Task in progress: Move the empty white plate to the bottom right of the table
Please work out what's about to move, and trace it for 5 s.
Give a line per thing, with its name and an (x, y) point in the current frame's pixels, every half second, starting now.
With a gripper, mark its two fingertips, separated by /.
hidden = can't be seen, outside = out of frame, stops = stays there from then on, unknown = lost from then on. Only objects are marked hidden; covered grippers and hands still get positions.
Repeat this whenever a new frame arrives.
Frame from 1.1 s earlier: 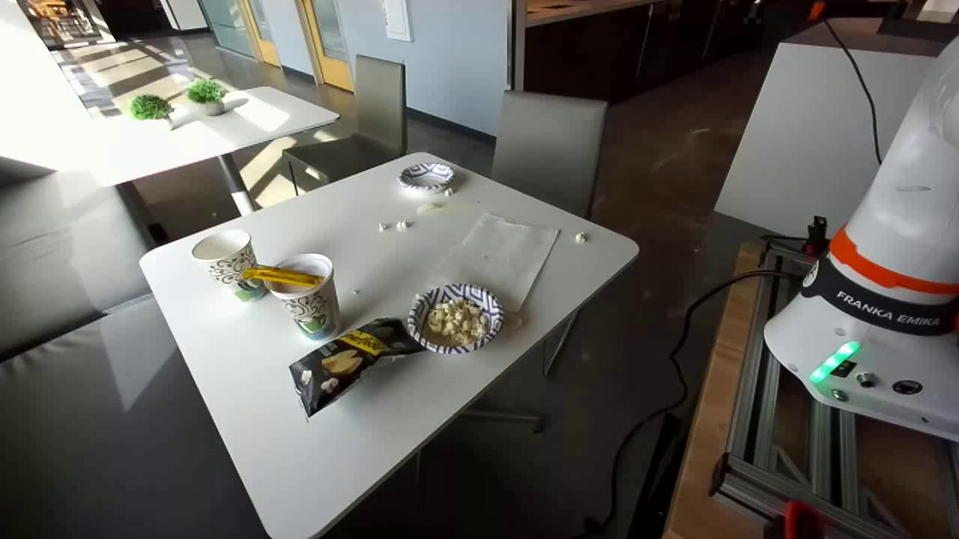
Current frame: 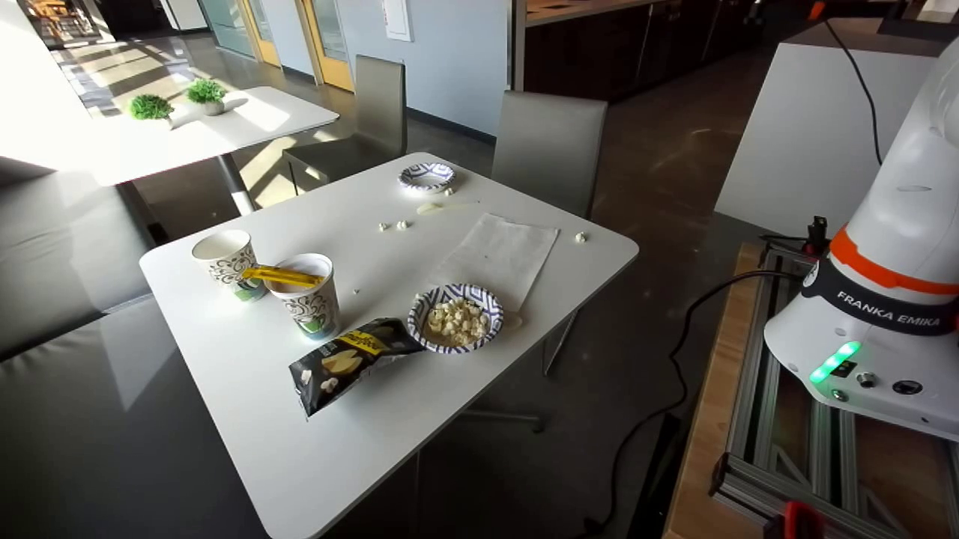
gripper: outside (595, 22)/(555, 16) (517, 57)/(473, 44) (487, 86)/(447, 71) (483, 99)/(446, 86) (481, 101)/(444, 89) (473, 137)/(437, 131) (474, 160)/(440, 157) (471, 175)/(441, 173) (458, 180)/(446, 179) (443, 171)/(441, 170)

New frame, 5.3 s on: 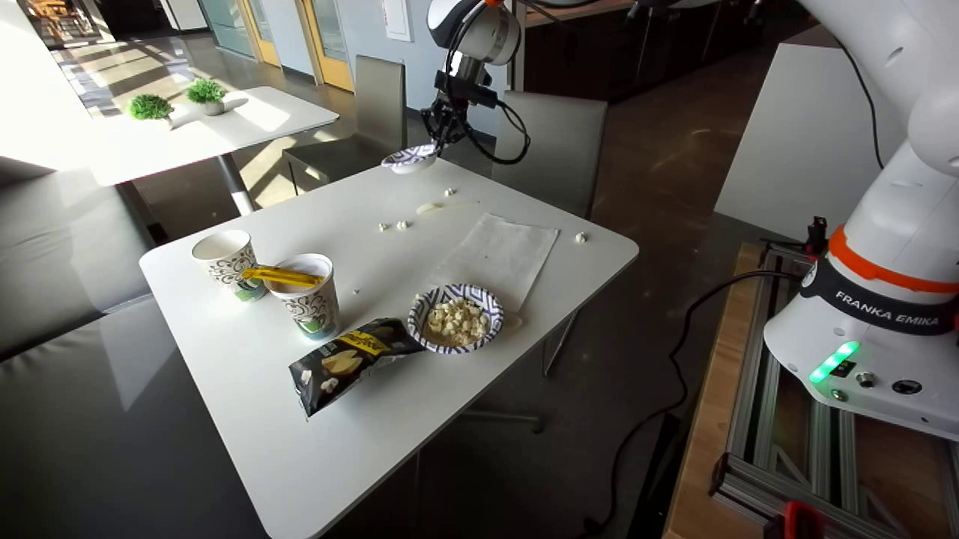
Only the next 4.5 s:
empty patterned paper plate: (411, 159) (453, 164) (468, 169) (489, 198) (520, 223) (537, 237) (527, 243) stops
gripper: (439, 156)/(438, 156) (487, 160)/(485, 160) (496, 162)/(494, 162) (505, 195)/(504, 195) (536, 221)/(536, 221) (542, 238)/(542, 237) (535, 232)/(535, 232) (535, 235)/(532, 236) (556, 208)/(537, 208) (584, 177)/(551, 177)

